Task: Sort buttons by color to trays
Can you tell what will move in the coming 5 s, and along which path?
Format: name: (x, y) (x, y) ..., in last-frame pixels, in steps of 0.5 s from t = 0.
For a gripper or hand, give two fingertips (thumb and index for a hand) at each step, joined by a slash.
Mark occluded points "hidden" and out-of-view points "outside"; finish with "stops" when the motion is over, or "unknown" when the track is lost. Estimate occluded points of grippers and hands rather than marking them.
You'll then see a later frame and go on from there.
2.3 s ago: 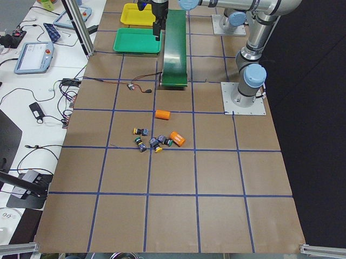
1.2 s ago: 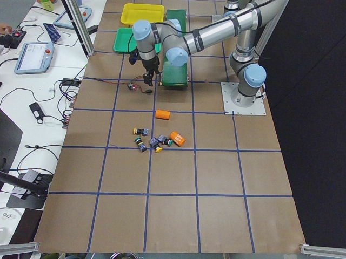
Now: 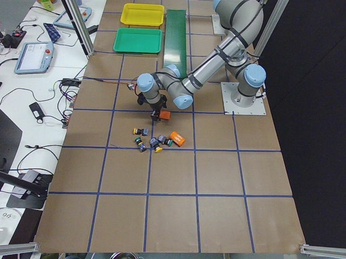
orange cylinder: (162, 114) (164, 94) (166, 76) (170, 72) (173, 69) (175, 66) (177, 63) (177, 61) (177, 60) (177, 58) (178, 56)
orange cylinder with white print: (177, 139) (177, 139) (177, 139) (177, 139) (177, 139) (177, 139) (177, 139) (178, 139) (178, 139) (174, 124) (172, 100)
robot's left gripper: (160, 120)/(165, 108) (161, 109)/(165, 103) (162, 75)/(168, 71) (170, 67)/(177, 64) (166, 72)/(177, 66) (161, 95)/(171, 85) (172, 130)/(179, 117) (178, 144)/(183, 130) (178, 145)/(183, 133) (175, 135)/(179, 128) (162, 94)/(169, 90)

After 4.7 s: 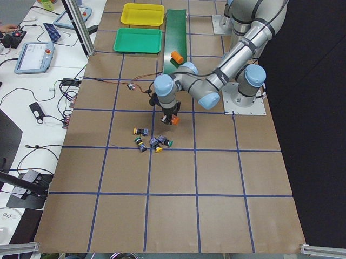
orange cylinder: (177, 57) (178, 56) (178, 54) hidden hidden hidden (175, 48) hidden hidden hidden hidden
orange cylinder with white print: (173, 119) (171, 90) (170, 62) (174, 61) (177, 59) (175, 59) (173, 59) hidden hidden hidden hidden
small yellow push button: (141, 132) (141, 132) (141, 132) (141, 132) (141, 132) (141, 132) (141, 132) (149, 114) (157, 95) (164, 84) (170, 75)
robot's left gripper: (171, 123)/(176, 117) (162, 82)/(168, 78) (166, 66)/(173, 63) (165, 70)/(175, 63) (153, 98)/(162, 87) (137, 126)/(144, 113) (135, 134)/(142, 122) (140, 130)/(143, 123) (152, 100)/(154, 96) (171, 76)/(173, 72) (170, 72)/(174, 65)

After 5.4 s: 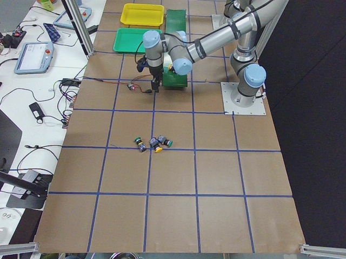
orange cylinder: hidden hidden (176, 36) (176, 35) (176, 33) hidden hidden hidden (176, 26) (176, 25) (176, 23)
orange cylinder with white print: hidden hidden (175, 45) (175, 44) (175, 42) hidden hidden hidden (175, 35) (175, 34) (175, 32)
small yellow push button: (174, 68) (174, 66) (174, 65) hidden hidden hidden hidden (175, 55) (175, 53) (175, 51) (175, 49)
green push button: (141, 144) (141, 145) (141, 145) (144, 133) (151, 109) (160, 94) (168, 79) (174, 70) (174, 67) (174, 65) (174, 63)
person's hand: outside outside (8, 29)/(13, 29) (9, 28)/(15, 28) (13, 27)/(19, 25) (12, 26)/(18, 24) (10, 25)/(16, 24) (11, 24)/(17, 23) (15, 25)/(22, 22) stops
robot's left gripper: (157, 93)/(161, 82) (141, 133)/(148, 120) (136, 148)/(145, 136) (137, 148)/(145, 140) (147, 115)/(150, 111) (168, 83)/(169, 80) (173, 73)/(173, 68) (156, 94)/(159, 83) (145, 129)/(150, 116) (151, 144)/(152, 130) (153, 149)/(155, 135)
robot's right gripper: outside (166, 1)/outside (165, 4)/outside (165, 1)/outside outside outside outside outside (182, 1)/outside (183, 5)/(173, 1) (183, 6)/(173, 3)

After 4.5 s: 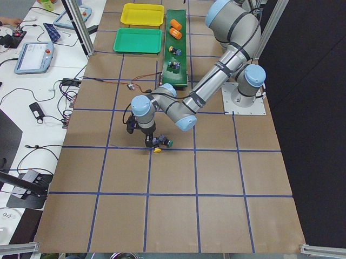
orange cylinder: (176, 25) (176, 23) (176, 21) (176, 20) (176, 19) (176, 17) (176, 16) stops
orange cylinder with white print: (175, 33) (175, 31) (175, 30) (175, 28) (175, 27) (176, 25) (176, 24) (176, 22) (176, 21) stops
small yellow push button: (175, 51) (175, 49) (175, 47) (175, 45) (175, 43) (175, 42) hidden hidden (175, 36) stops
green push button: (174, 65) (174, 63) (174, 61) (174, 59) hidden hidden hidden hidden (174, 49) (174, 48) (174, 46)
yellow mushroom push button: (156, 145) (156, 145) (155, 145) (154, 146) (155, 122) (158, 95) (166, 79) (168, 75) (169, 77) (169, 76) (169, 73)
robot's left gripper: (151, 145)/(153, 130) (154, 150)/(155, 135) (155, 153)/(156, 138) (156, 154)/(157, 140) (154, 136)/(155, 124) (162, 89)/(163, 79) (171, 76)/(172, 68) (164, 91)/(164, 79) (156, 111)/(157, 98) (153, 142)/(156, 128) (161, 146)/(166, 132)
robot's right gripper: (183, 5)/(173, 1) (183, 6)/(173, 3) (182, 8)/(174, 4) (180, 8)/(174, 4) (179, 10)/(175, 6) (178, 16)/(175, 11) (177, 17)/(177, 10) (177, 20)/(177, 13) (176, 29)/(176, 22) (175, 34)/(176, 26) (174, 37)/(175, 30)

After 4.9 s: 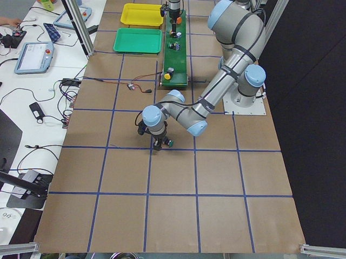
orange cylinder: (175, 15) (174, 12) (174, 10) (173, 8) (172, 6) (172, 5) (172, 4) hidden hidden hidden hidden
orange cylinder with white print: (176, 19) (175, 18) (175, 16) (174, 15) (174, 13) hidden hidden hidden hidden (175, 6) hidden
small yellow push button: (175, 35) (168, 25) (161, 16) (154, 6) (147, 12) (144, 14) stops
green push button: (174, 46) hidden hidden hidden hidden hidden (174, 37) (174, 36) (173, 33) (169, 30) (160, 31)
yellow mushroom push button: (169, 73) (169, 71) (169, 69) (170, 67) hidden hidden (169, 62) (169, 60) (169, 58) (169, 56) (169, 54)
green push button: (166, 141) (166, 121) (165, 102) (165, 82) (170, 76) (172, 73) (171, 72) (171, 70) (171, 68) (171, 66) (171, 63)
robot's left gripper: (160, 147)/(165, 133) (161, 146)/(167, 136) (160, 125)/(164, 120) (161, 86)/(164, 82) (168, 76)/(169, 71) (166, 79)/(168, 71) (162, 70)/(164, 60) (161, 54)/(165, 44) (161, 53)/(164, 42) (161, 52)/(164, 42) (158, 52)/(161, 41)
robot's right gripper: (174, 37)/(175, 30) (174, 36)/(174, 33) (167, 27)/(167, 24) (153, 10)/(153, 8) (147, 7)/(146, 4) (151, 9)/(151, 3) (166, 20)/(165, 13) (173, 32)/(174, 25) (176, 37)/(176, 31) (171, 34)/(171, 32) (151, 23)/(151, 21)

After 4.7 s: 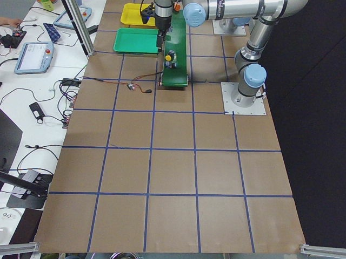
green push button: (167, 29) (157, 33) (147, 36) (139, 39) stops
yellow mushroom push button: (169, 56) (169, 54) (170, 52) (170, 50) (170, 48) (170, 46) (170, 45) (170, 43) (170, 41) (170, 39) (170, 38)
green push button: (171, 65) (171, 63) (171, 61) (171, 59) (171, 57) (171, 55) (171, 54) (171, 52) (172, 50) (172, 48) (172, 46)
robot's left gripper: (160, 52)/(163, 42) (158, 52)/(161, 41) (157, 52)/(161, 41) (158, 52)/(161, 42) (160, 53)/(162, 42) (162, 54)/(164, 43) (162, 54)/(165, 44) (163, 54)/(165, 43) (163, 49)/(165, 38) (164, 46)/(166, 36) (165, 46)/(166, 35)
robot's right gripper: (166, 31)/(166, 29) (146, 21)/(146, 19) (142, 19)/(143, 15) (144, 20)/(146, 13) (160, 18)/(160, 11) (176, 23)/(175, 17) (182, 26)/(176, 20) (183, 24)/(172, 21) (183, 25)/(172, 24) (181, 30)/(169, 30) (181, 35)/(169, 35)

